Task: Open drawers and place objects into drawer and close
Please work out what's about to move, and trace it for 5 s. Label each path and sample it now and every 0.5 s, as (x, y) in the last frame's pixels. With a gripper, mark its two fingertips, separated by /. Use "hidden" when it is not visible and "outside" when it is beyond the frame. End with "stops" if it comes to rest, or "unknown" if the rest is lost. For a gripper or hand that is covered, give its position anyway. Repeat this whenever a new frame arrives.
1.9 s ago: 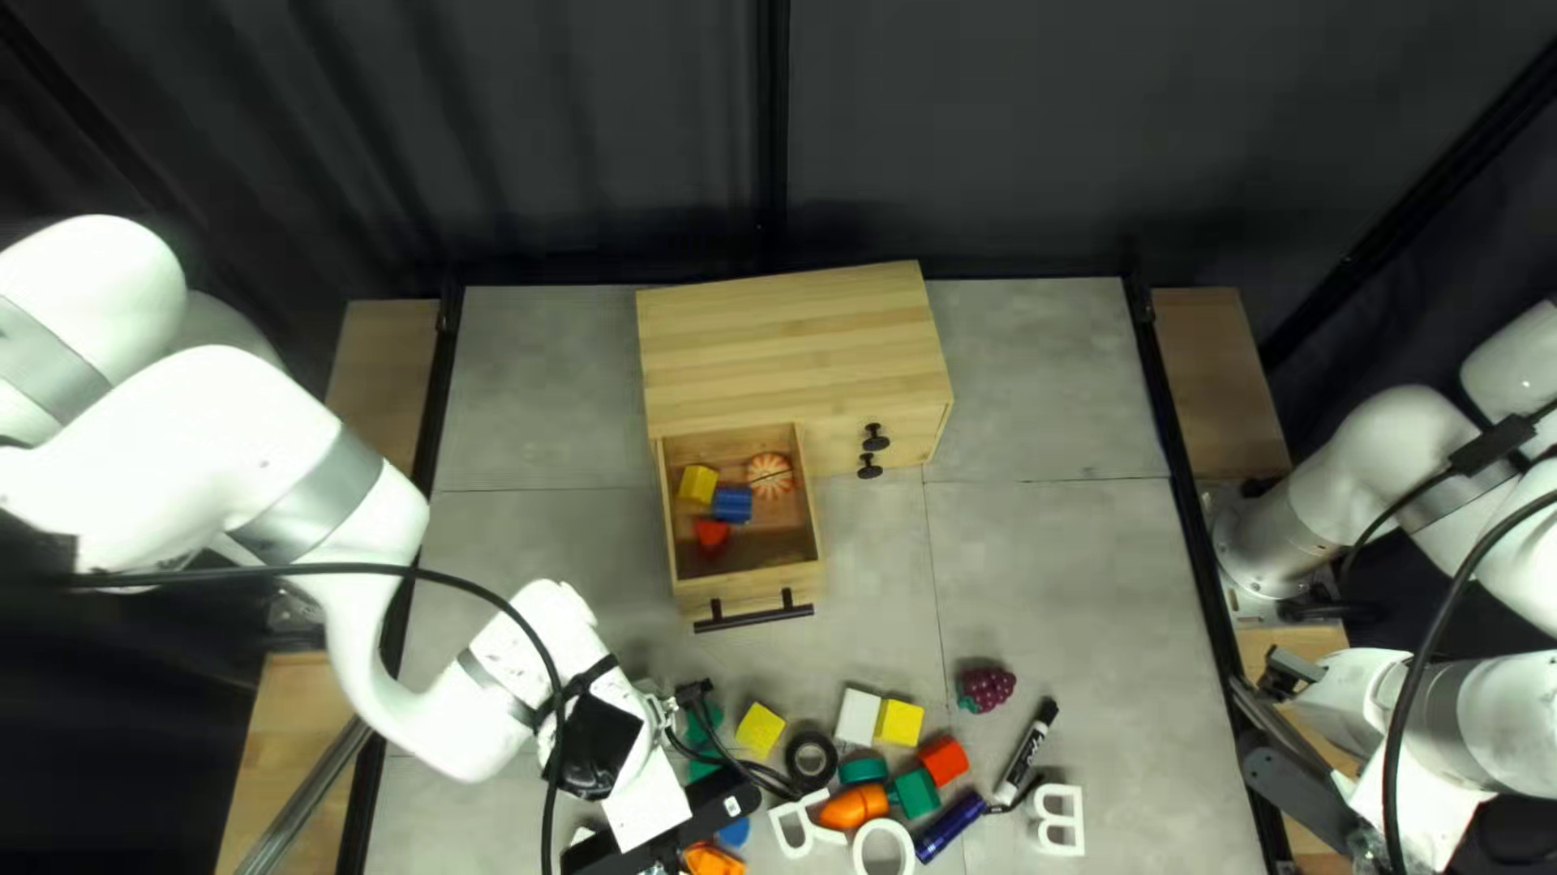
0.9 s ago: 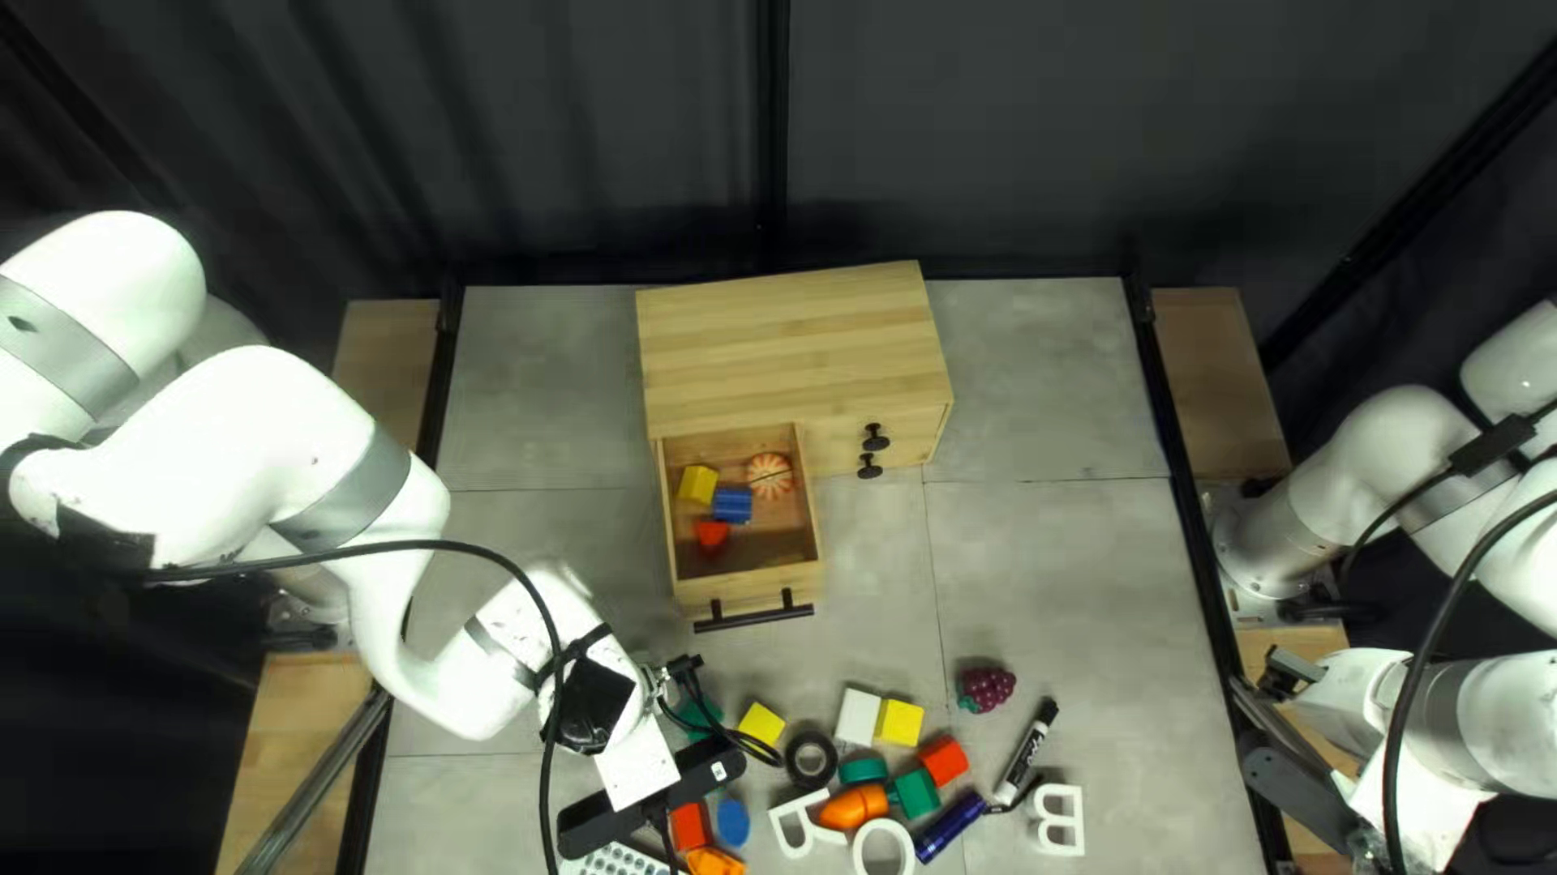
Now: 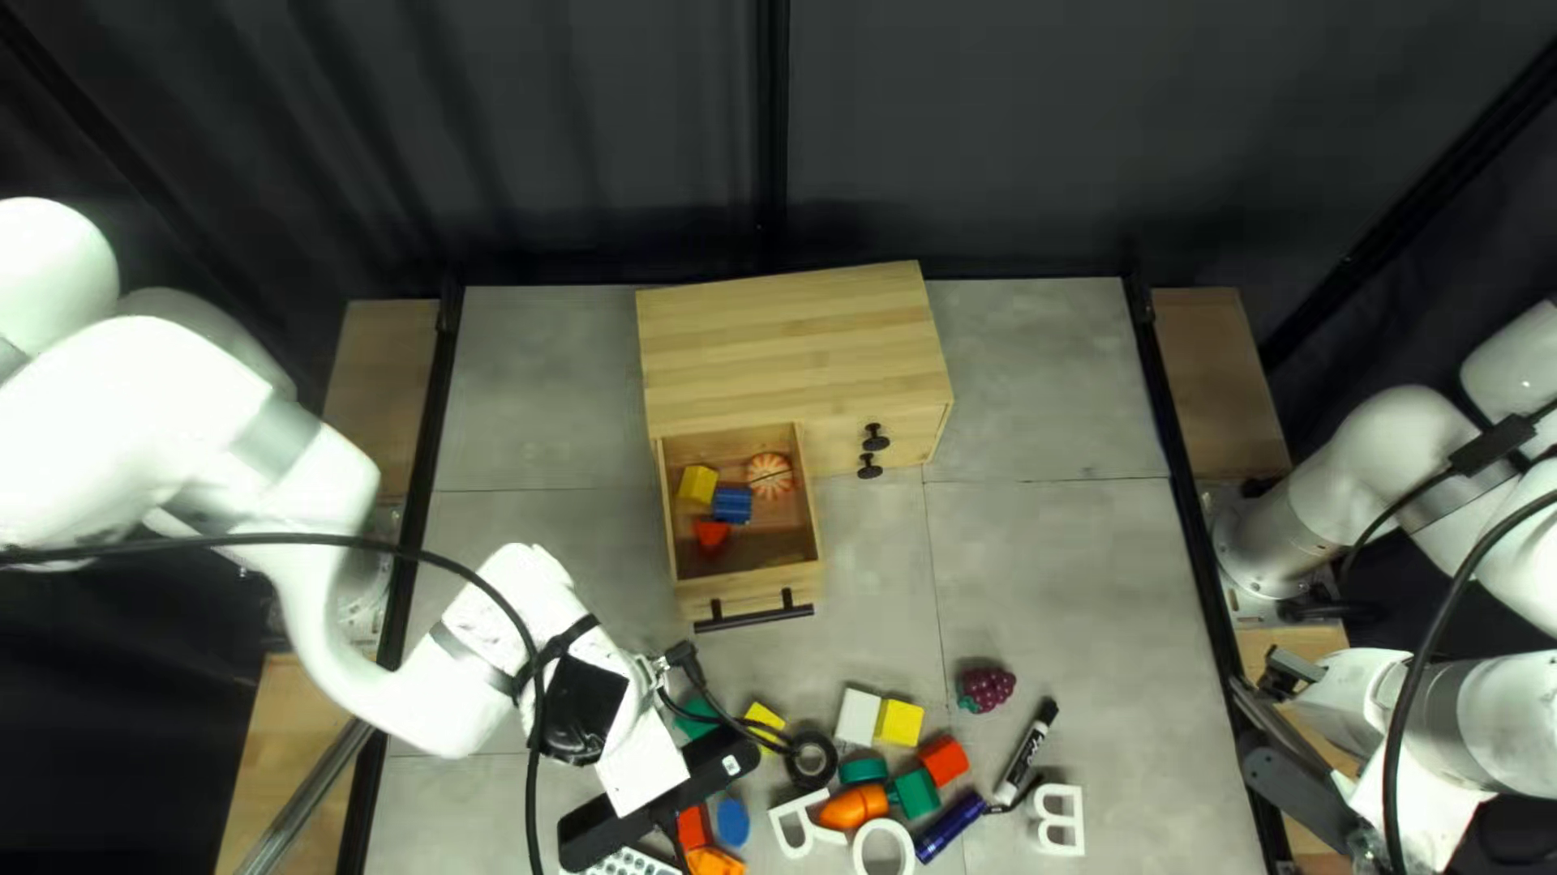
left gripper: (662, 719)/(625, 741) (732, 627)/(703, 664) (779, 517)/(762, 564) (749, 593)/(710, 674) (705, 797)/(623, 863) outside outside outside outside outside outside

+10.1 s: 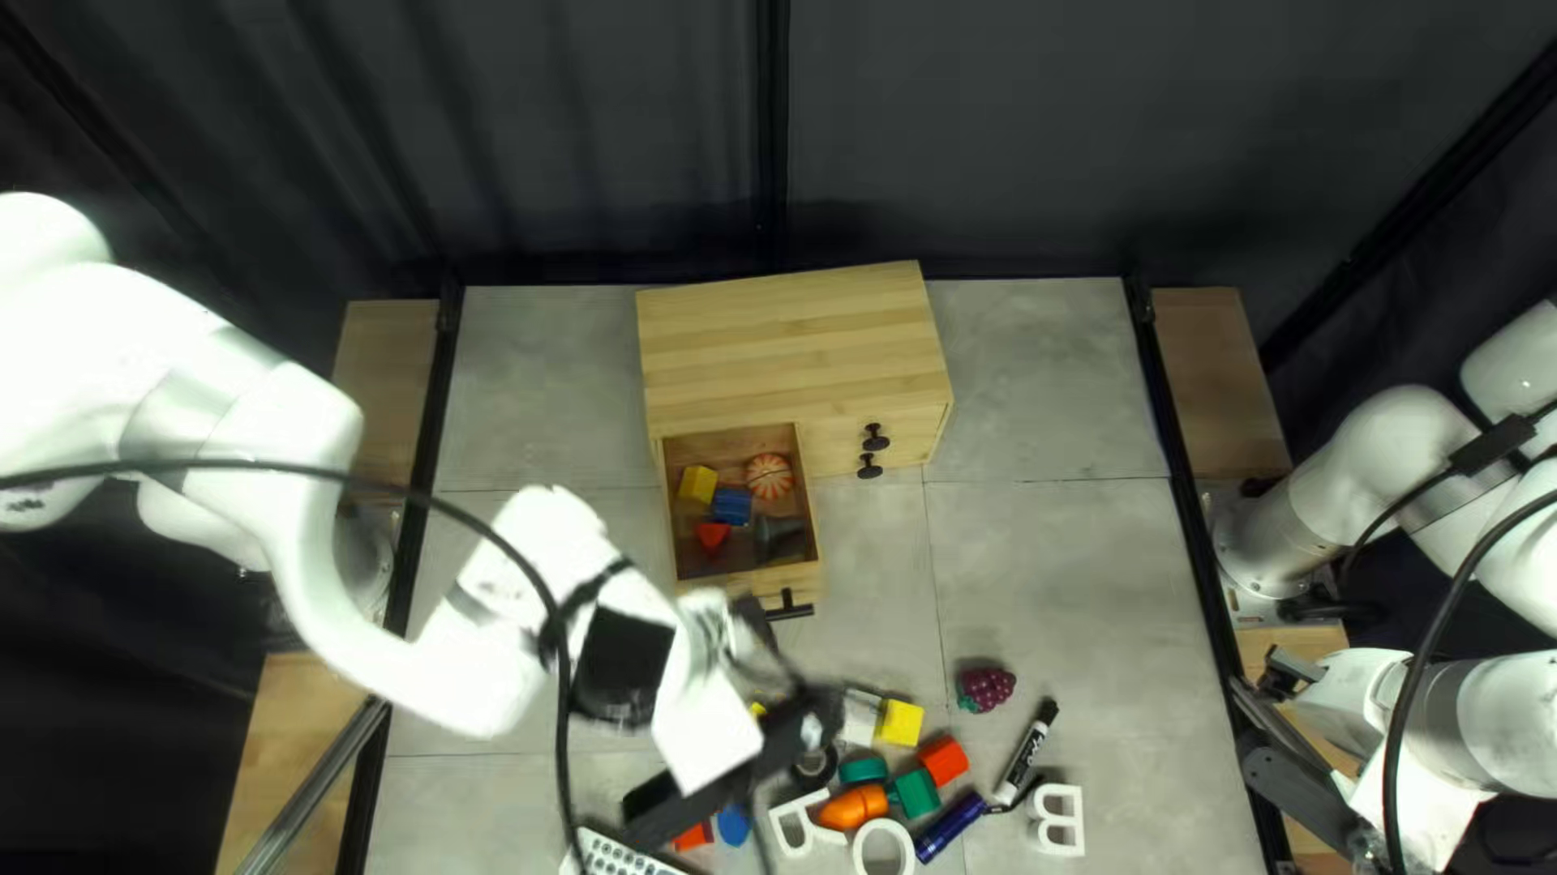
orange toy food piece: hidden hidden hidden hidden (720, 523) (725, 533) (731, 545) stops
left gripper: (710, 683)/(681, 705) (723, 615)/(698, 640) (723, 561)/(702, 589) (723, 501)/(713, 534) (710, 460)/(691, 545) (653, 573)/(609, 657) (589, 714)/(518, 784) (535, 822)/(452, 873) outside outside outside
right gripper: (1263, 688)/(1345, 749) (1263, 688)/(1345, 749) (1263, 688)/(1345, 749) (1263, 688)/(1345, 749) (1263, 688)/(1345, 749) (1263, 688)/(1345, 749) (1263, 688)/(1345, 749) (1263, 688)/(1345, 749) (1263, 688)/(1345, 749) (1224, 705)/(1306, 766) (1137, 744)/(1218, 806)

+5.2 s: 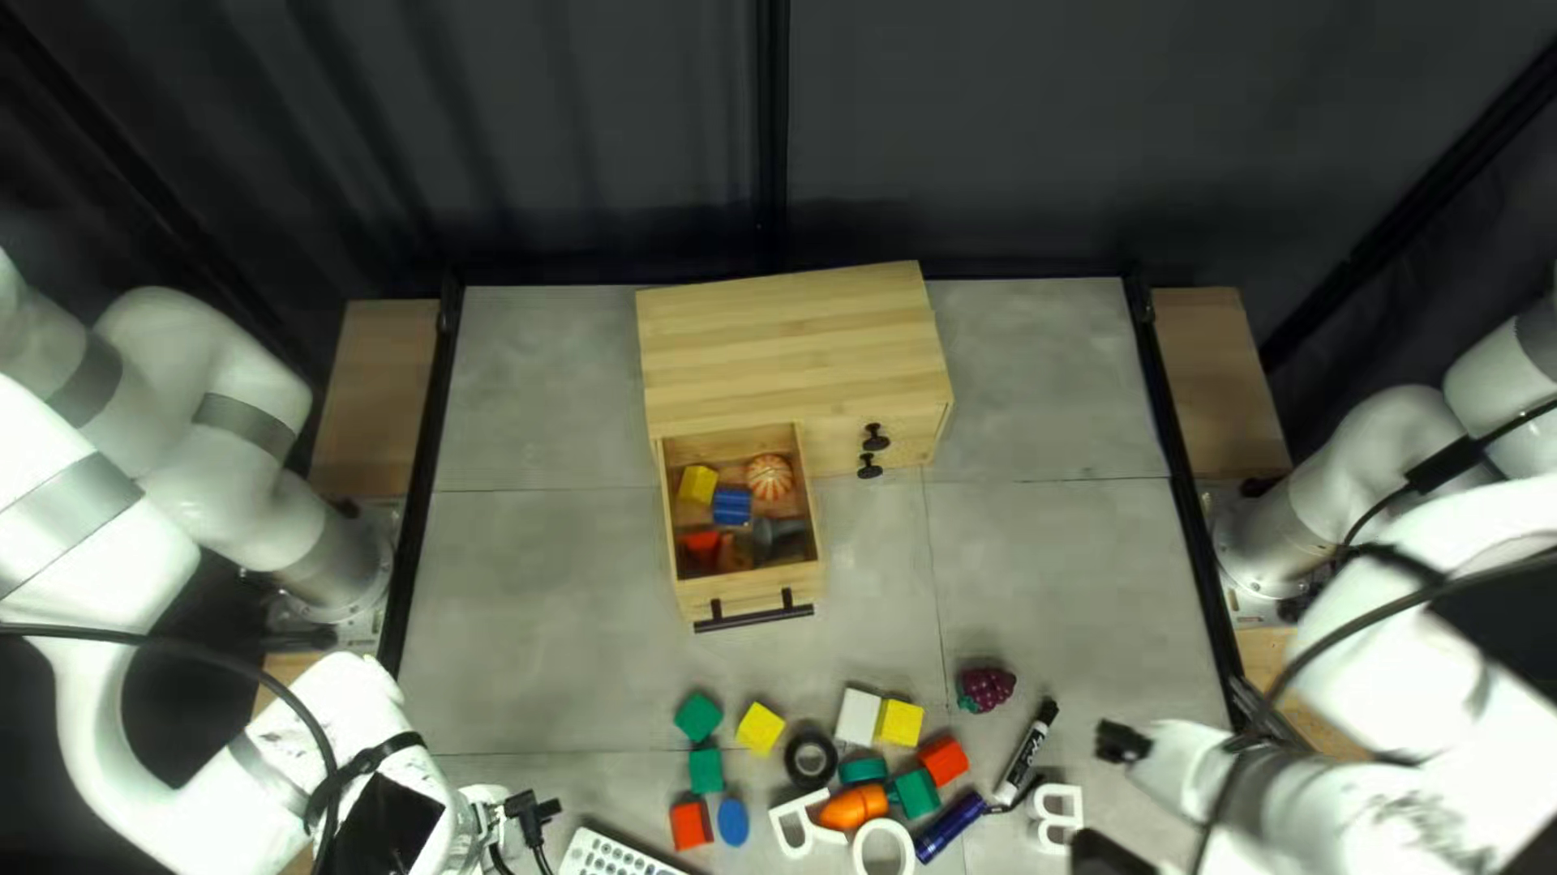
right gripper: (1109, 756)/(1190, 819) (1064, 717)/(1132, 785) (1018, 678)/(1075, 752) (991, 658)/(1043, 731) (971, 654)/(1018, 725) (974, 665)/(1004, 713) (943, 607)/(970, 649) (903, 530)/(930, 573) (801, 501)/(833, 550) (747, 502)/(798, 568) (794, 559)/(857, 635)

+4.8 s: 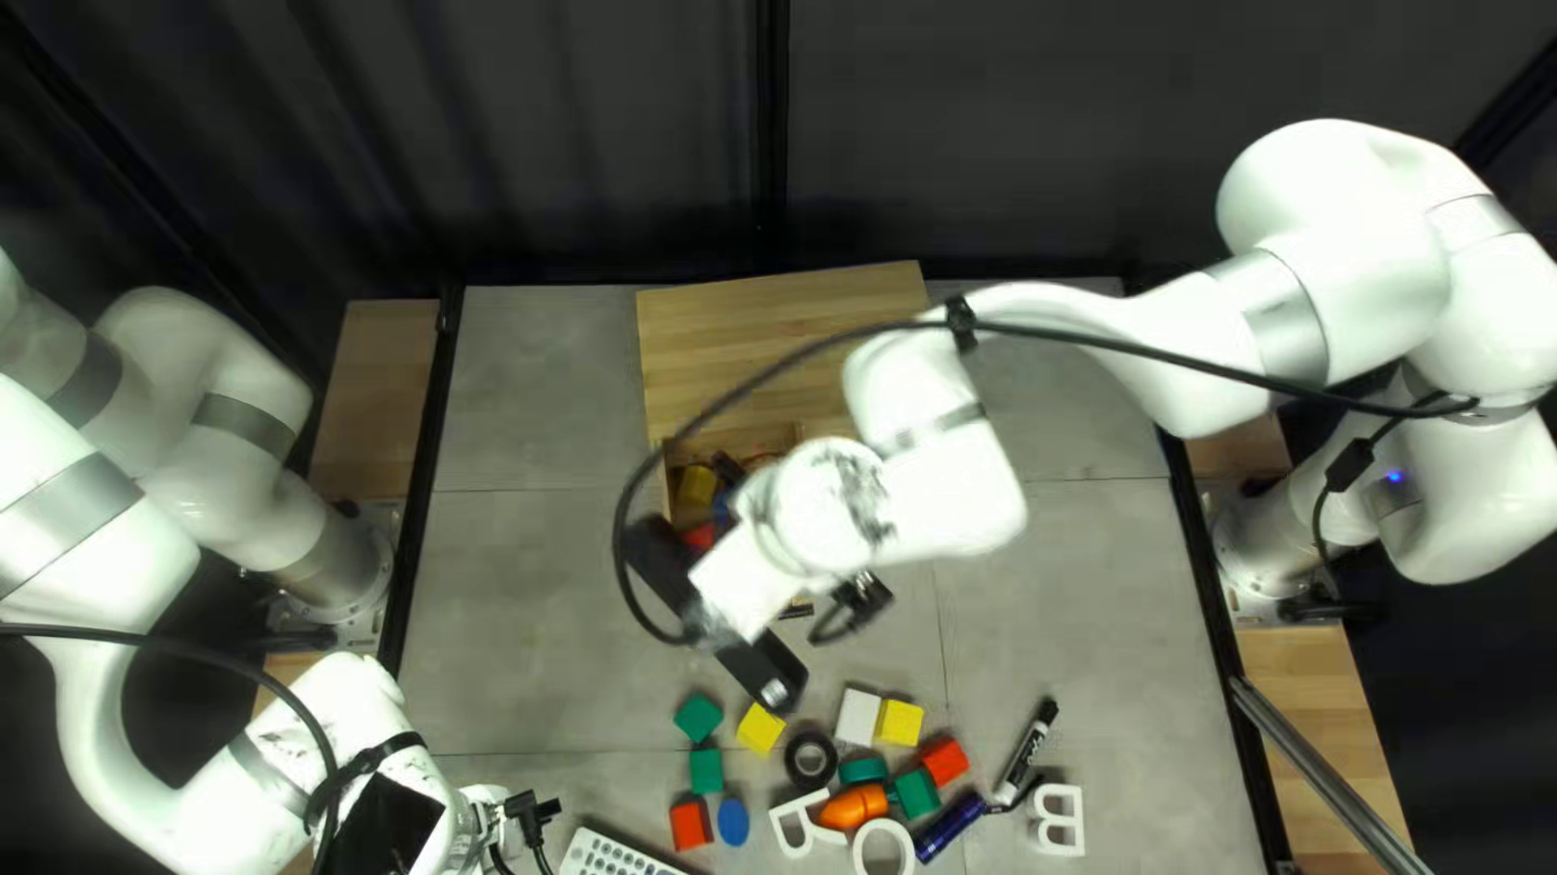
right gripper: (735, 506)/(798, 578) (914, 670)/(978, 752) (968, 758)/(1029, 836) (949, 727)/(997, 800) (942, 722)/(983, 797) (936, 716)/(969, 793) (932, 716)/(958, 792) (934, 727)/(953, 792) (939, 741)/(949, 780) (945, 734)/(957, 773) (978, 683)/(990, 722)

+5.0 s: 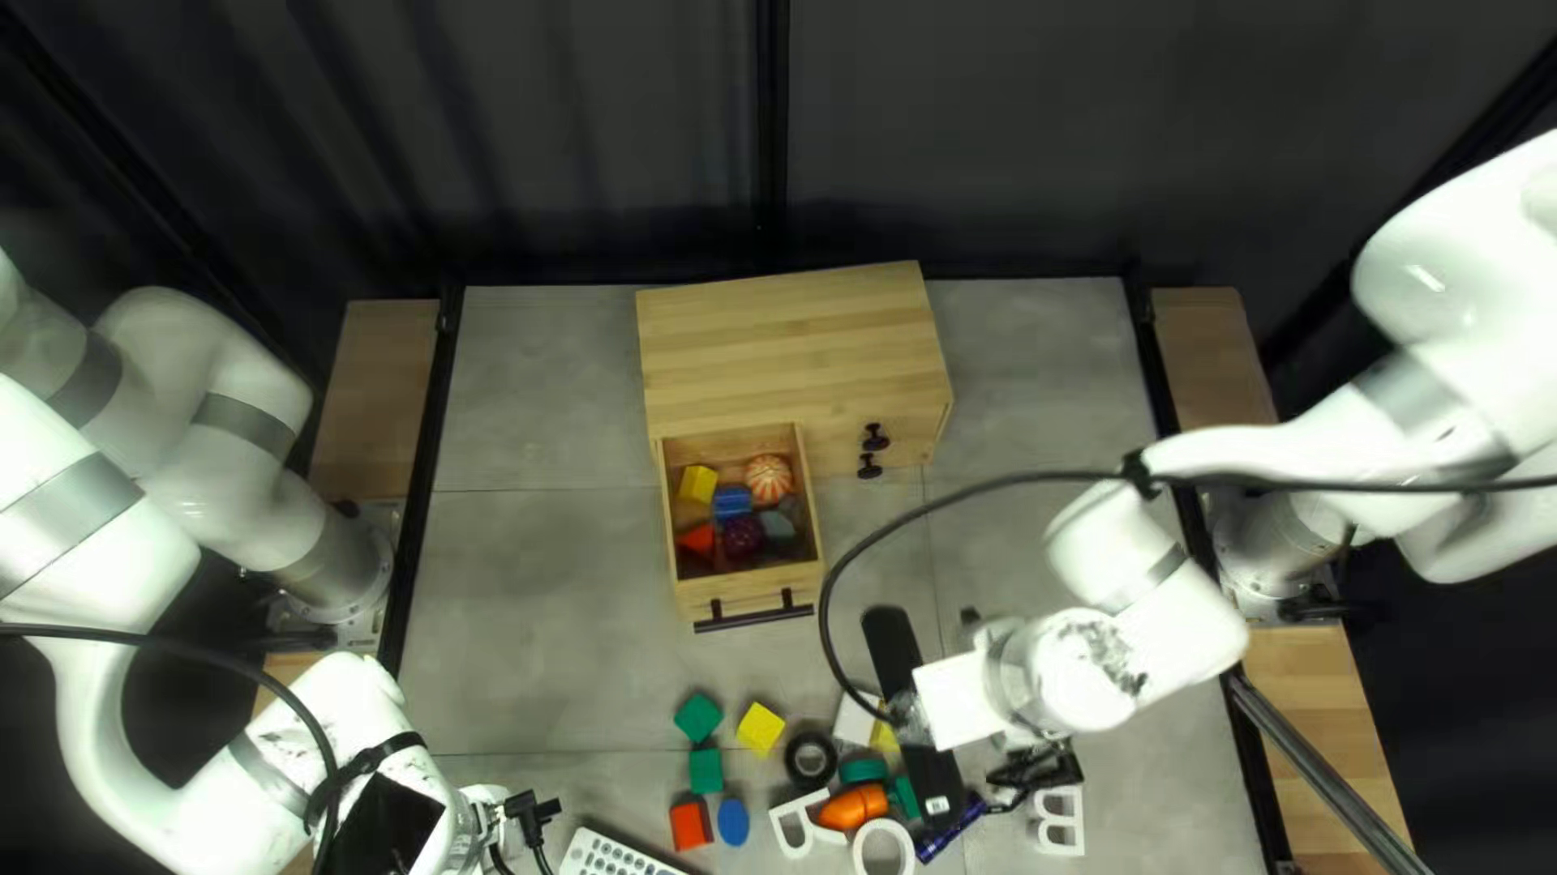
right gripper: (978, 683)/(990, 722) (898, 560)/(911, 599) (912, 573)/(927, 630) (926, 586)/(944, 662) (956, 617)/(973, 707) (951, 629)/(968, 719) (985, 729)/(1039, 812) (967, 687)/(985, 777) (956, 688)/(973, 778) (962, 762)/(1000, 844) (942, 784)/(980, 863)

